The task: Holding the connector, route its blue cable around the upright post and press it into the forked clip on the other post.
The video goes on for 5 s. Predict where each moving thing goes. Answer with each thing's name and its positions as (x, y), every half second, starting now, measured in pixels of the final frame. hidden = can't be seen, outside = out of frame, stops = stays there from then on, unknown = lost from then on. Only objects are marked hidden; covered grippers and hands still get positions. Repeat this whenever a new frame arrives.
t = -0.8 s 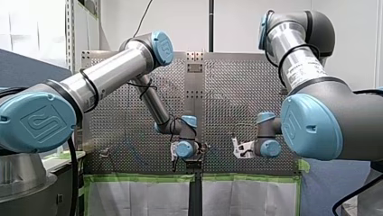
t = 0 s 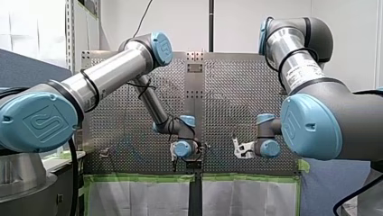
blue cable with connector: (181, 149) (181, 147) (181, 147) (181, 147) (182, 146) (182, 145) (182, 144) (182, 144) (183, 143) (183, 141) (182, 137)
robot's left gripper: (199, 147) (196, 146) (196, 146) (198, 150) (202, 149) (204, 149) (208, 149) (207, 150) (206, 150) (202, 145) (183, 138)

